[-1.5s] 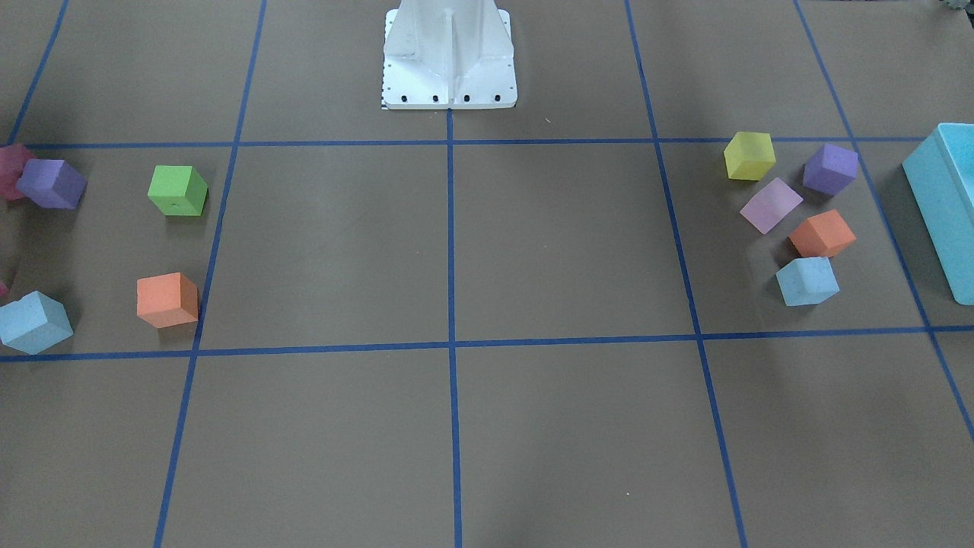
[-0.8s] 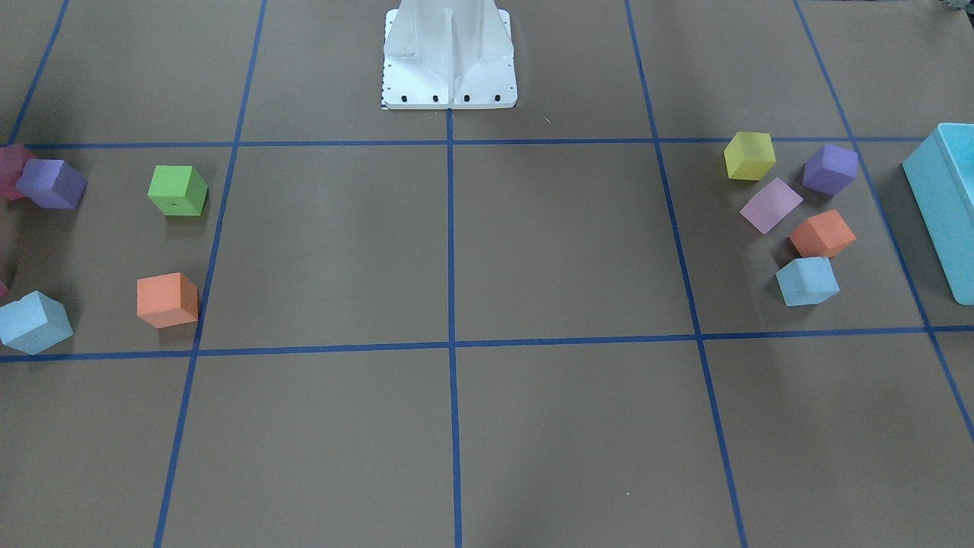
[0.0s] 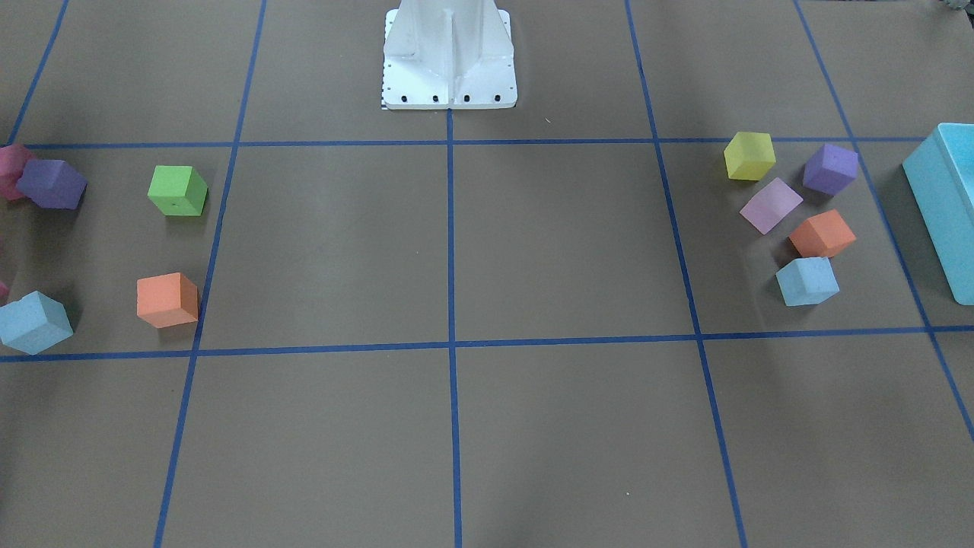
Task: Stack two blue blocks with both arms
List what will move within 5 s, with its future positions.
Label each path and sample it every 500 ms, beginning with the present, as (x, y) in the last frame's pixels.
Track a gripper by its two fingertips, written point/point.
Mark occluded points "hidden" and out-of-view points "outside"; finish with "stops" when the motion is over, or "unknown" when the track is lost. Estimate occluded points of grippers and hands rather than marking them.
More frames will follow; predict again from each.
light blue block: (35, 323) (35, 323) (35, 323) (35, 323) (33, 325) (29, 328) (28, 328) (56, 322) (121, 306) (185, 291) (264, 271)
robot's right gripper: outside (10, 287)/outside (33, 293)/outside (38, 296)/outside (46, 303)/outside (45, 307)/outside (50, 307)/outside (53, 310)/(15, 331) (70, 313)/(32, 335) (182, 286)/(141, 305) (313, 243)/(276, 256)

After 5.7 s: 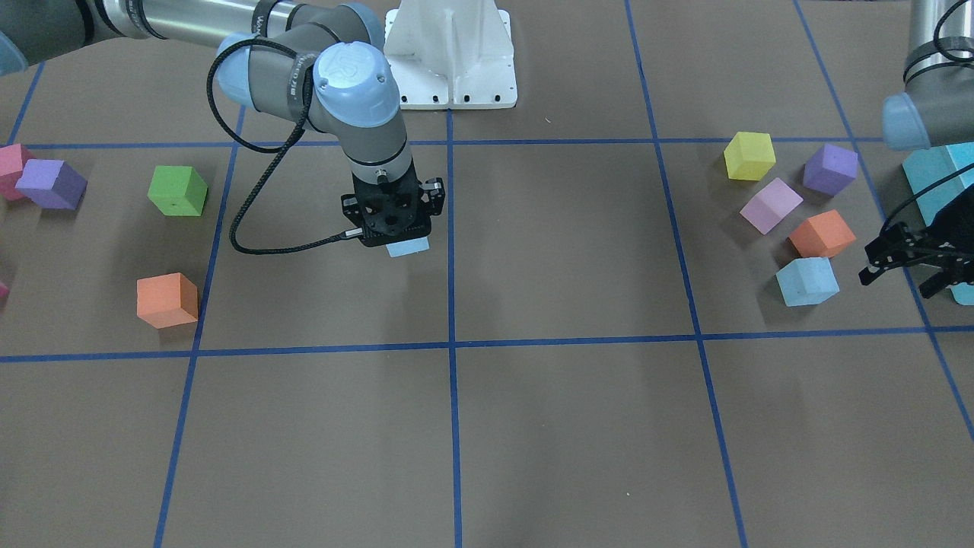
light blue block: (405, 233) (425, 241) (443, 248) stops
light blue block: (807, 282) (807, 282) (807, 282) (807, 282) (807, 282) (807, 282) (807, 282) (803, 284) (793, 291) (782, 297) (656, 280)
robot's left gripper: (918, 294)/(862, 281) (865, 297)/(811, 285) (858, 297)/(805, 287) (859, 296)/(806, 286) (858, 295)/(805, 286) (846, 292)/(795, 284) (835, 284)/(786, 279) (834, 280)/(792, 276) (819, 284)/(790, 281) (780, 296)/(750, 291) (626, 258)/(594, 250)
robot's right gripper: (423, 223)/(389, 229) (436, 238)/(403, 243) (460, 244)/(427, 247) (468, 244)/(435, 246) (467, 236)/(413, 239) (369, 246)/(306, 252) (297, 271)/(231, 278) (243, 289)/(172, 298) (223, 295)/(150, 304) (116, 317)/(35, 330) outside

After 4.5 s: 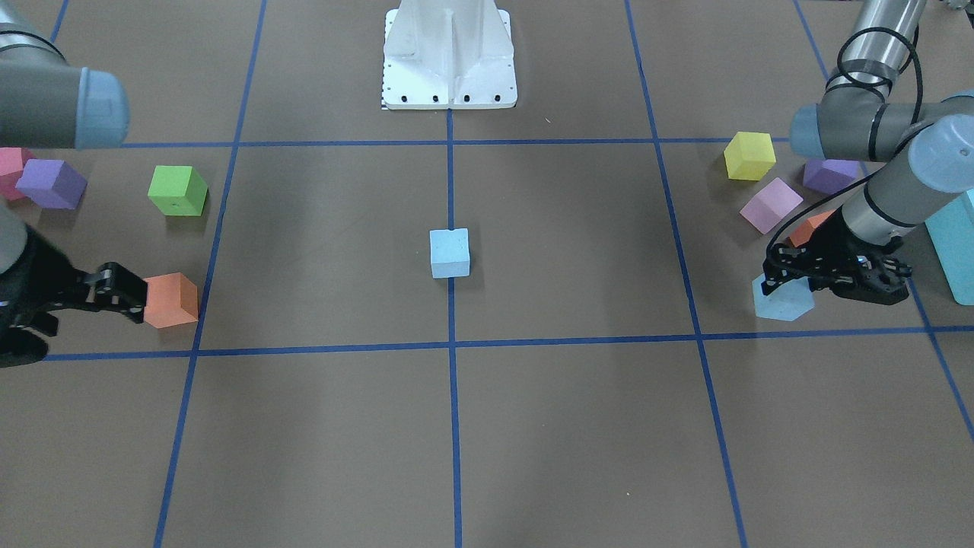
light blue block: (782, 297) (653, 280) (525, 263) (463, 252) (459, 246) (454, 240) stops
robot's left gripper: (778, 296)/(748, 291) (623, 257)/(591, 249) (516, 246)/(483, 237) (470, 244)/(439, 236) (465, 237)/(434, 230) (470, 238)/(439, 232) (478, 235)/(428, 223) (519, 262)/(459, 246) (702, 321)/(632, 299) (959, 321)/(886, 298) outside
robot's right gripper: (112, 318)/(31, 331) outside outside outside outside outside outside outside stops

